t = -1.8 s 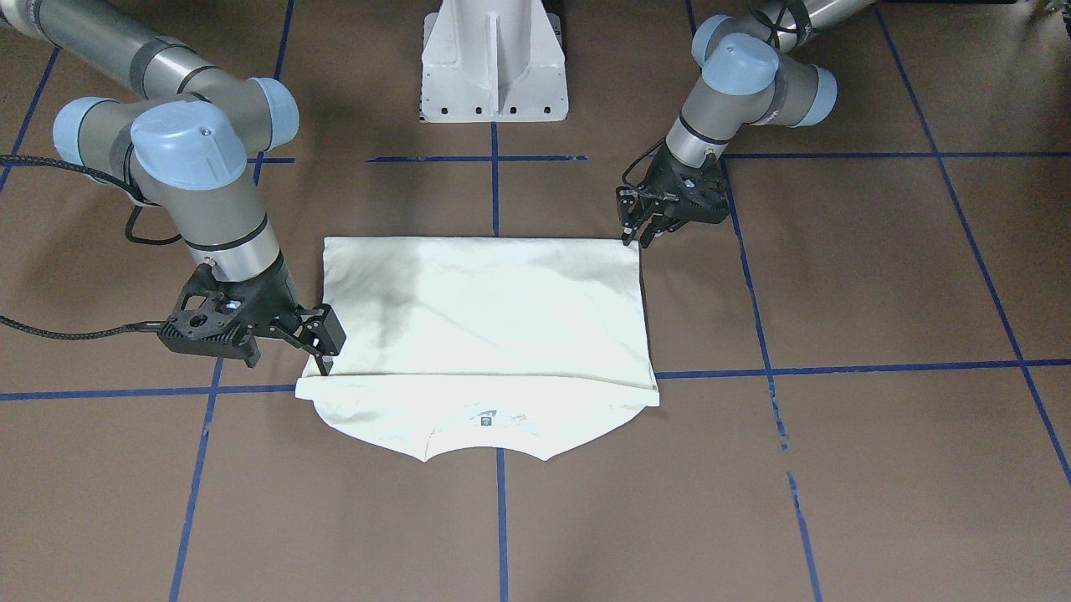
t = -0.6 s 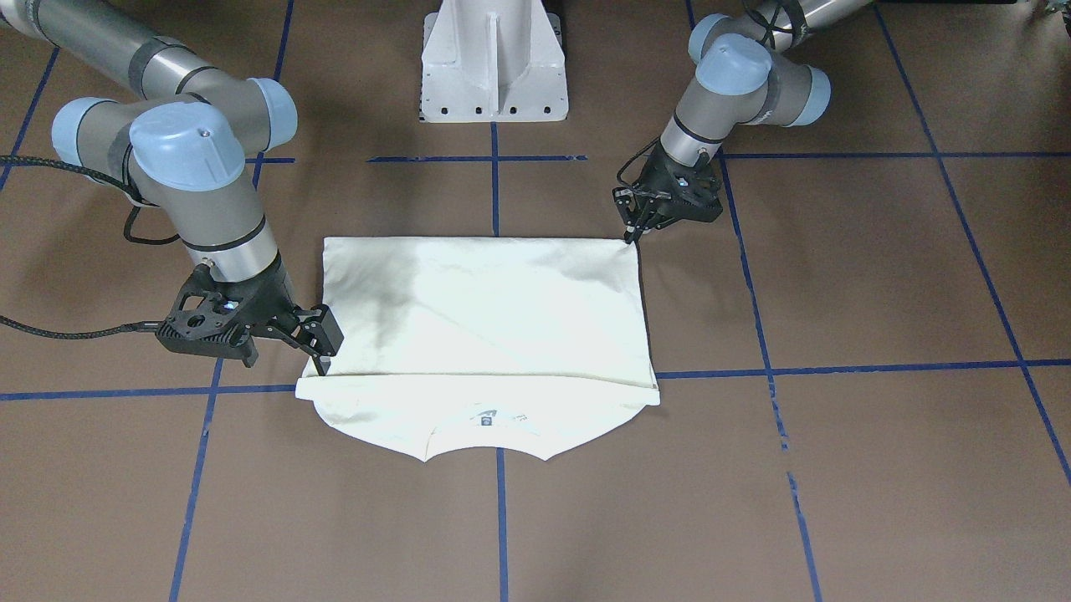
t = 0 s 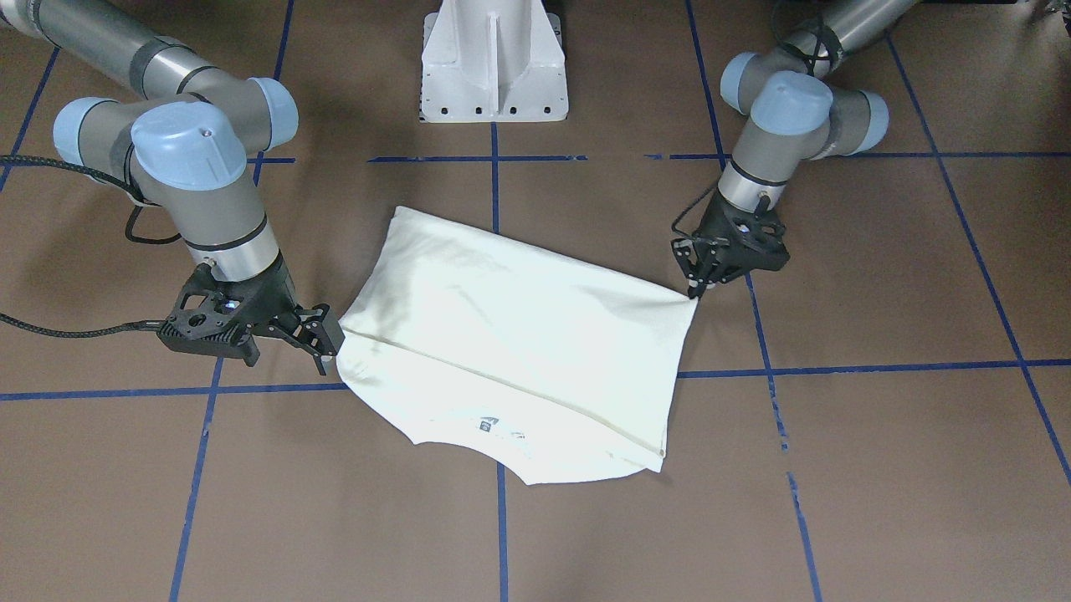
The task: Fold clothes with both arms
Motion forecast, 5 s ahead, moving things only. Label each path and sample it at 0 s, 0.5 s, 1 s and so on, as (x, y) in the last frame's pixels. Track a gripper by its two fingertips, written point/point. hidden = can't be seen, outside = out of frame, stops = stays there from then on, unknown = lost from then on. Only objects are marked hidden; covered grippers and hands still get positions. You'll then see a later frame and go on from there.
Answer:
white T-shirt: (515, 351) (541, 383) (566, 413) (570, 415) (574, 416) (574, 416) (574, 416) (574, 416) (562, 404) (548, 388) (535, 376)
robot's left gripper: (687, 294)/(686, 294) (740, 424)/(740, 424) (751, 510)/(749, 510) (797, 505)/(754, 499) (820, 466)/(753, 452) stops
robot's right gripper: (325, 369)/(259, 361) (326, 369)/(260, 361) (332, 365)/(266, 358) (381, 352)/(319, 342) (443, 364)/(398, 349) (456, 362)/(419, 350) (457, 357)/(425, 347) (454, 355)/(436, 349) (453, 351)/(452, 351) (442, 309)/(441, 308) (422, 268)/(422, 267)

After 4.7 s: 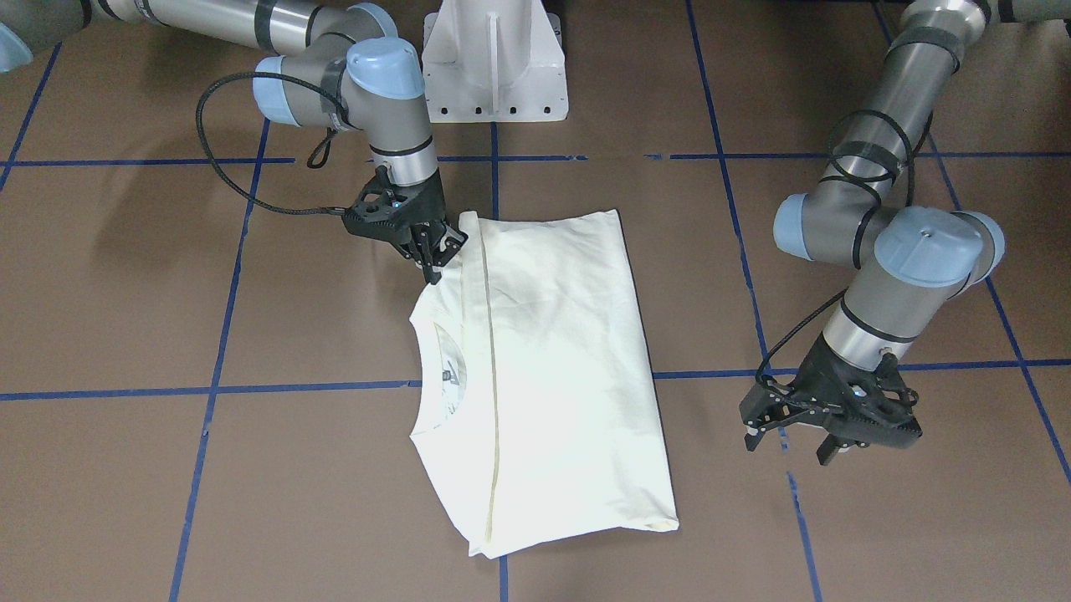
white T-shirt: (542, 381) (530, 373) (518, 365) (515, 363) (515, 363) (515, 363) (515, 363) (515, 363) (515, 363) (514, 362) (504, 355)
robot's left gripper: (817, 461)/(750, 447) (815, 460)/(748, 446) (813, 460)/(747, 446) (812, 459)/(744, 444) (809, 452)/(742, 437) (827, 409)/(763, 392) (838, 387)/(772, 367) stops
robot's right gripper: (435, 282)/(434, 282) (414, 267)/(413, 267) (420, 255)/(394, 252) (451, 216)/(394, 227) (462, 212)/(403, 226) (466, 209)/(409, 227) (460, 200)/(419, 216) (454, 202)/(426, 214) (445, 207)/(440, 209) (432, 207)/(431, 207) (401, 206)/(400, 206)

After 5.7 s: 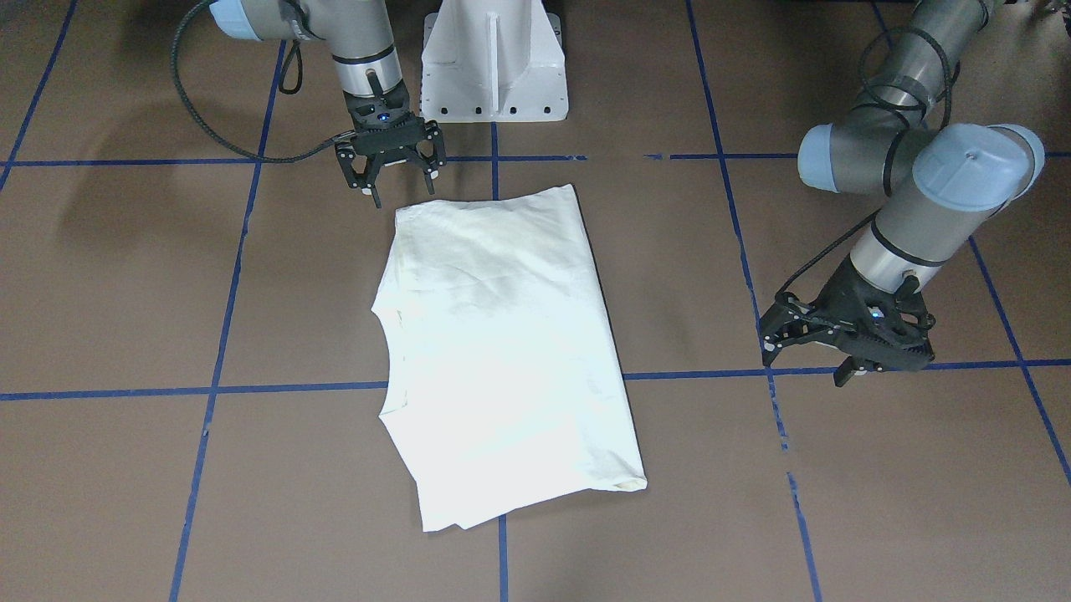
robot's left gripper: (833, 382)/(767, 363) (769, 310)/(708, 294) (665, 233)/(618, 227) (595, 198)/(569, 200) (585, 191)/(560, 194) (583, 191)/(558, 195) (576, 199)/(554, 202) (573, 203)/(553, 206) (562, 203)/(562, 203) (558, 199)/(558, 199) (556, 192)/(555, 192)
robot's right gripper: (429, 193)/(382, 205) (431, 203)/(372, 213) (432, 204)/(379, 211) (429, 204)/(378, 211) (427, 206)/(377, 213) (426, 207)/(375, 213) (426, 207)/(375, 213) (426, 207)/(375, 213) (420, 219)/(371, 222) (403, 235)/(366, 228) (409, 234)/(378, 228)

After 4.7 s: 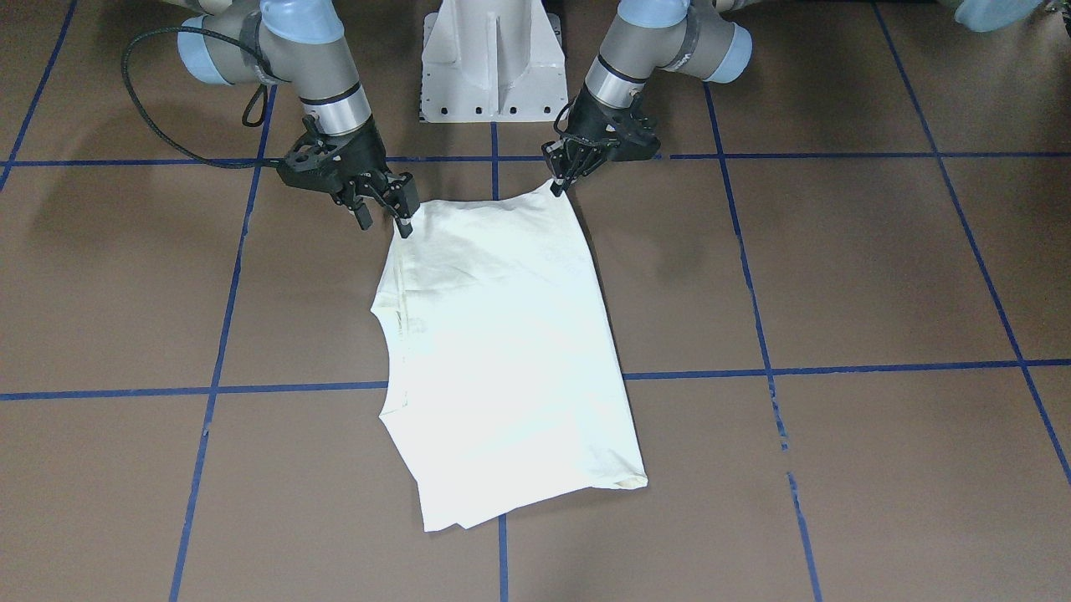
white T-shirt: (504, 355) (504, 355) (504, 355) (504, 355) (504, 355) (502, 338) (496, 283) (490, 228) (492, 234) (497, 255) (501, 276)
robot's left gripper: (555, 195)/(555, 195) (557, 192)/(556, 192) (558, 193)/(558, 193) (558, 192)/(557, 192) (558, 193)/(558, 193) (559, 193)/(558, 193) (555, 174)/(554, 174) (572, 81)/(571, 81) (578, 77)/(578, 77) (582, 151)/(581, 151) (584, 208)/(583, 208)
robot's right gripper: (407, 235)/(370, 228) (409, 234)/(380, 228) (408, 237)/(383, 231) (409, 238)/(384, 233) (412, 241)/(388, 235) (409, 238)/(406, 238) (407, 223)/(405, 223) (382, 128)/(379, 128) (408, 132)/(405, 132) (421, 187)/(419, 186) (417, 250)/(415, 249)

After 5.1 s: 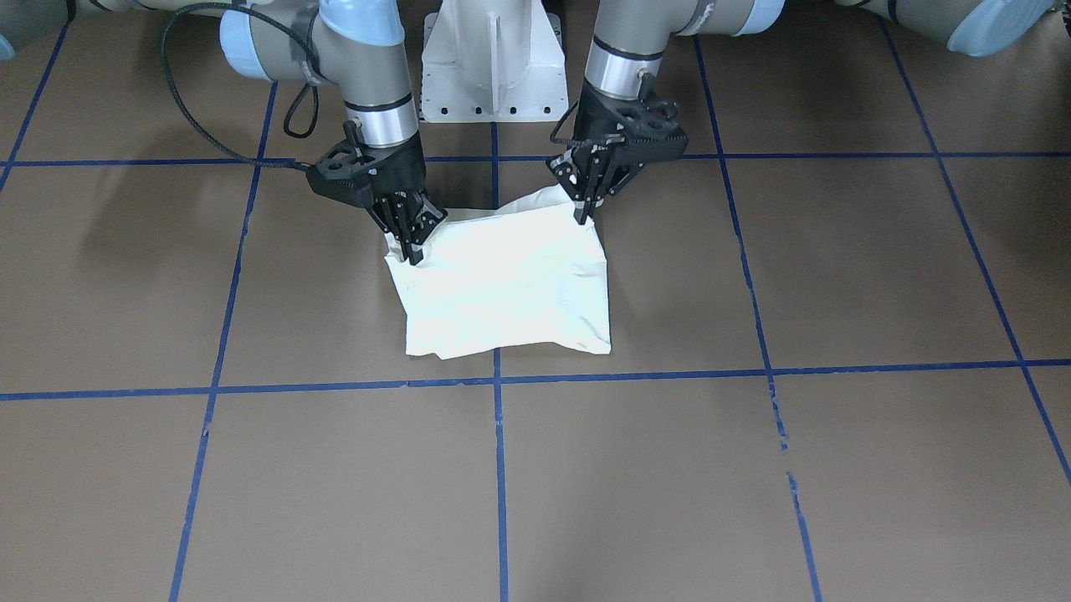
white T-shirt: (502, 281) (501, 290) (499, 298) stops
robot's left gripper: (582, 221)/(581, 221) (583, 275)/(582, 275) (586, 284)/(586, 285) (589, 287)/(588, 287) (620, 291)/(581, 292) (658, 297)/(596, 294) stops
robot's right gripper: (416, 261)/(413, 260) (419, 299)/(416, 298) (418, 329)/(415, 328) (415, 340)/(410, 338) (446, 339)/(400, 328) (478, 286)/(418, 285) (473, 273)/(415, 278) (468, 287)/(411, 291) (470, 322)/(410, 323) (447, 393)/(382, 388) (416, 450)/(346, 438)

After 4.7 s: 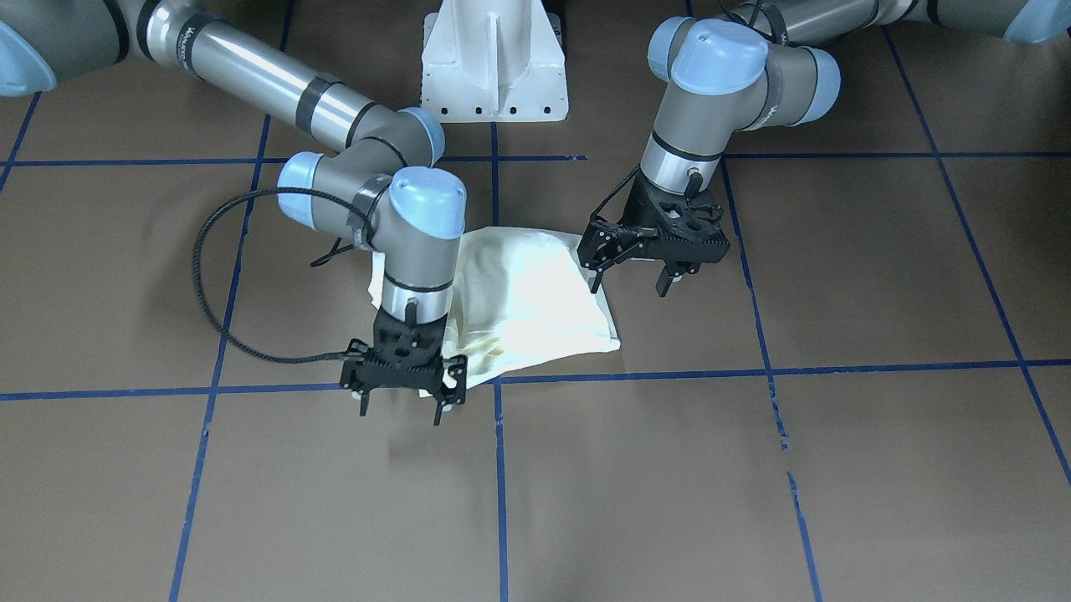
white T-shirt: (494, 303) (494, 303) (494, 303) (494, 303) (494, 303) (494, 303) (494, 303) (501, 300) (520, 290) (534, 281) (534, 281)
robot's left gripper: (656, 294)/(594, 290) (650, 291)/(588, 285) (625, 270)/(571, 250) (585, 253)/(537, 219) (580, 253)/(537, 212) (587, 270)/(547, 232) (567, 261)/(550, 245) (563, 243)/(562, 242) (594, 224)/(594, 223) (603, 215)/(603, 214) (611, 221)/(604, 209)
robot's right gripper: (432, 423)/(366, 414) (419, 448)/(348, 438) (425, 438)/(354, 431) (425, 438)/(354, 431) (422, 435)/(351, 428) (415, 433)/(345, 426) (412, 430)/(341, 423) stops

